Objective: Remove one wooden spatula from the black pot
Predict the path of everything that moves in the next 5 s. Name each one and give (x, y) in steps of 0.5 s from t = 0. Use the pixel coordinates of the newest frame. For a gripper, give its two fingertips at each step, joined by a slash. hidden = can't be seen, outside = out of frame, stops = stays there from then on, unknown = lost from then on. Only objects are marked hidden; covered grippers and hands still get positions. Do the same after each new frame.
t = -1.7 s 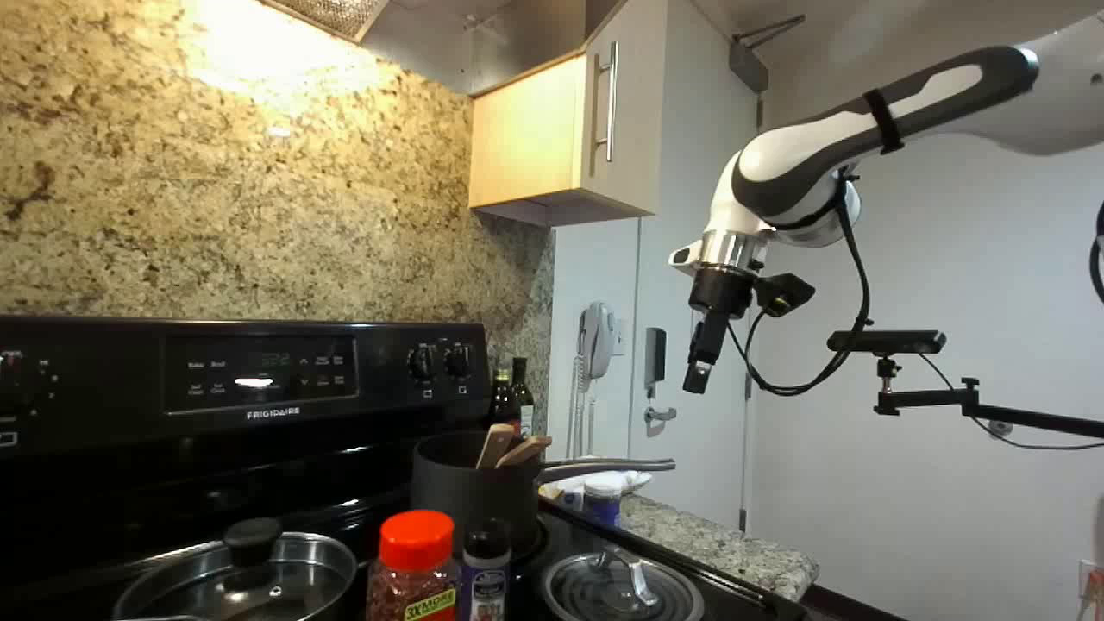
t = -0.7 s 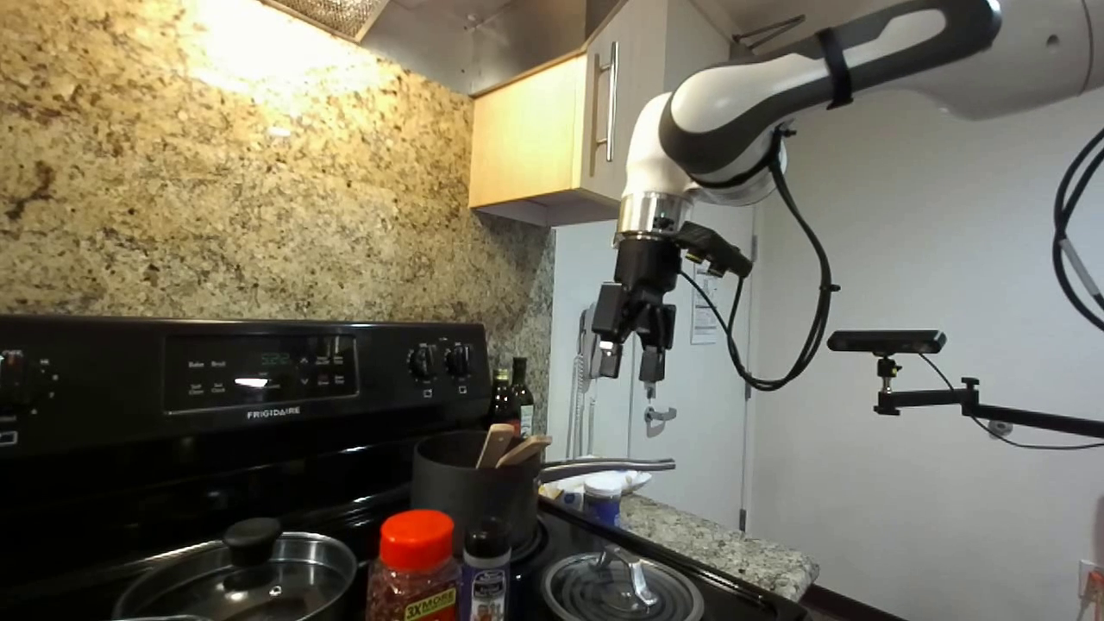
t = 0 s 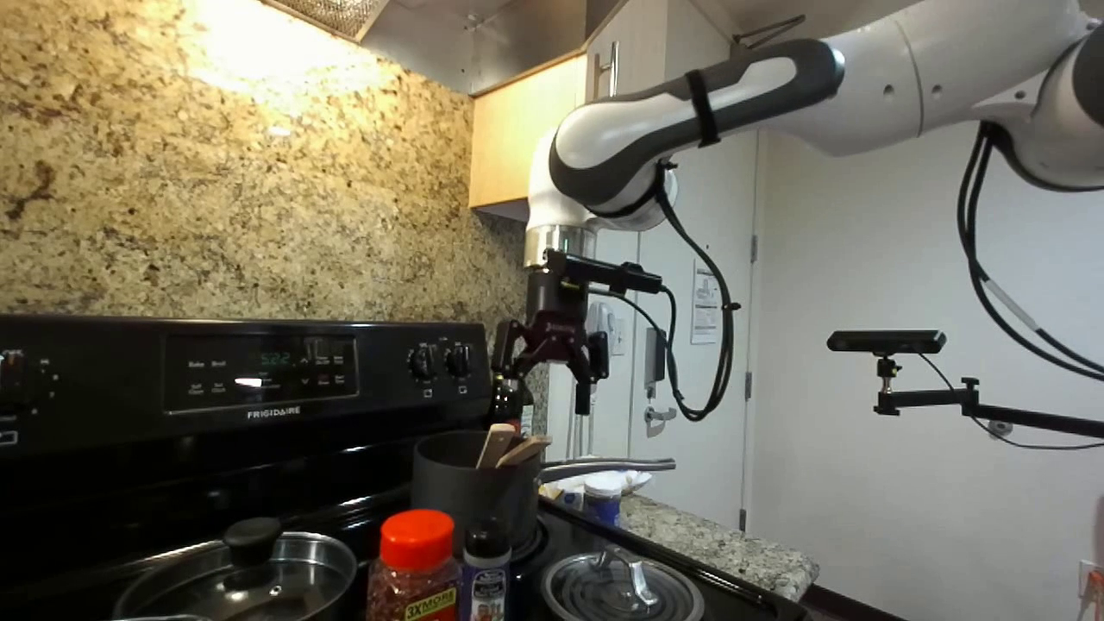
gripper: (581, 415)/(520, 415) (571, 422)/(505, 422) (582, 427)/(516, 426) (588, 441)/(519, 444) (589, 440)/(520, 442) (591, 446)/(523, 447) (581, 465)/(535, 467) (566, 474)/(554, 475) (565, 475)/(557, 476) (579, 469)/(541, 471) (581, 449)/(519, 449)

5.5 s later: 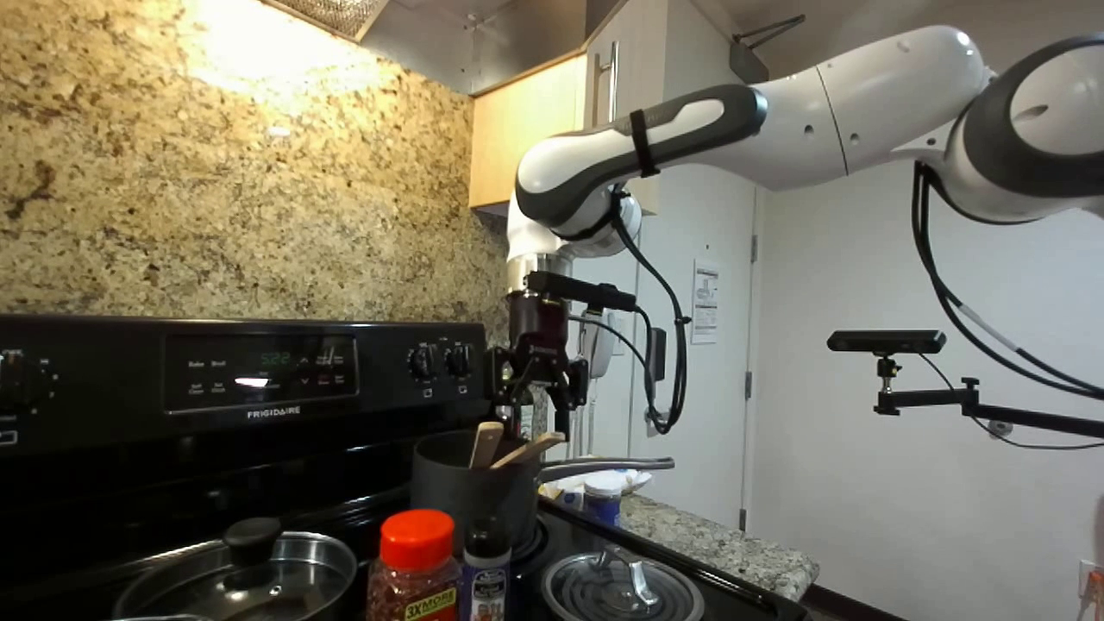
light wooden spatula: (497, 466) (497, 466) (500, 464) (516, 432) (552, 392) (610, 394) (670, 403) (680, 436) (683, 473) (679, 483) (679, 504)
gripper: (562, 442)/(513, 442) (552, 446)/(532, 446) (552, 444)/(535, 445) (569, 402)/(552, 402) (611, 360)/(595, 358) (673, 341)/(659, 339) (728, 380)/(713, 379) (740, 428)/(726, 429) (745, 467)/(734, 472) (741, 470)/(730, 475) (739, 500)/(727, 504)

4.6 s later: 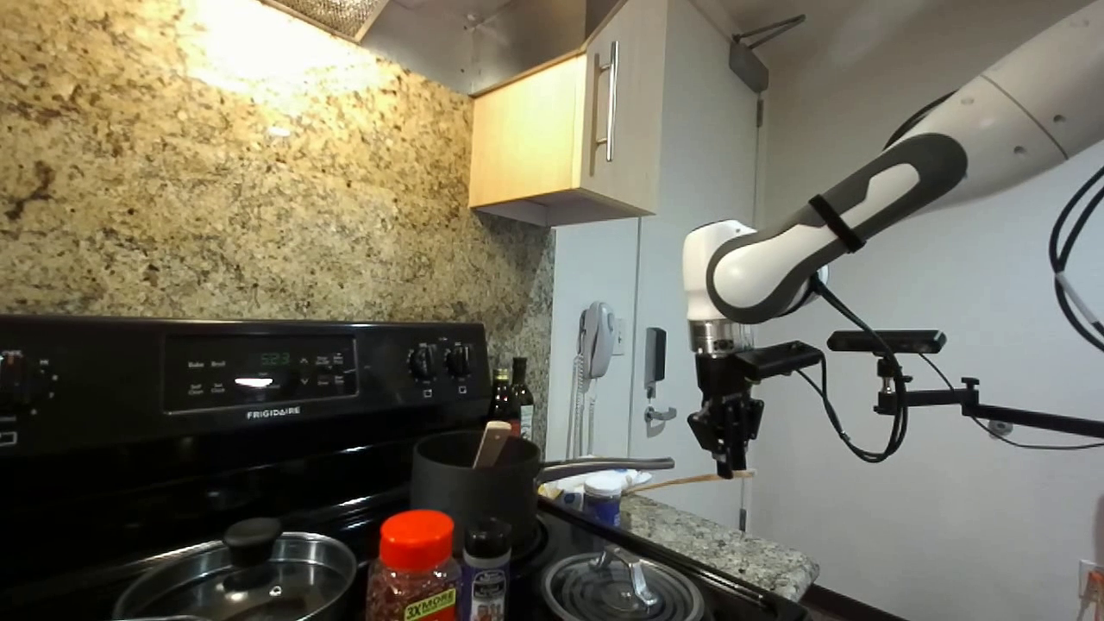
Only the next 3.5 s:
light wooden spatula: (678, 483) (680, 509) (683, 531) (686, 547) stops
gripper: (739, 471)/(727, 476) (739, 507)/(727, 512) (744, 538)/(734, 544) (762, 572)/(754, 578) (767, 581)/(756, 588) (774, 567)/(747, 583) (778, 512)/(746, 523) (769, 448)/(740, 454)

